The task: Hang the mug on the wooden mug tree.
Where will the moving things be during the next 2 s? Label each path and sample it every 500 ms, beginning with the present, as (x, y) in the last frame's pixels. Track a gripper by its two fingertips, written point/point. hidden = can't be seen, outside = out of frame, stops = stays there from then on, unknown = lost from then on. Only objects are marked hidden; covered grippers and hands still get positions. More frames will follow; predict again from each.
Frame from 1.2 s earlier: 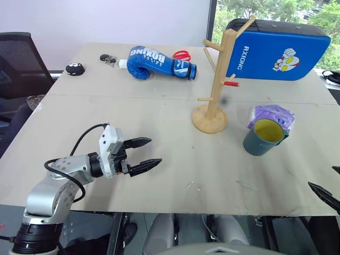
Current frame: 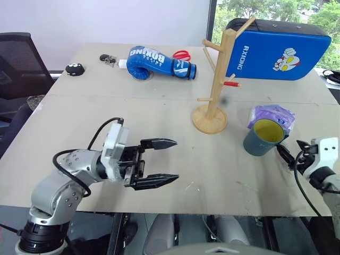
teal mug with yellow interior: (265, 137) (267, 138) (262, 127) (248, 109) (224, 101)
left gripper: (177, 143)/(179, 176) (177, 140)/(179, 173) (168, 132)/(172, 161) (151, 121)/(156, 149) (136, 116)/(143, 141)
right gripper: (277, 145)/(296, 140) (273, 142)/(282, 138) (271, 127)/(277, 123) (258, 106)/(262, 101) (233, 95)/(236, 90)

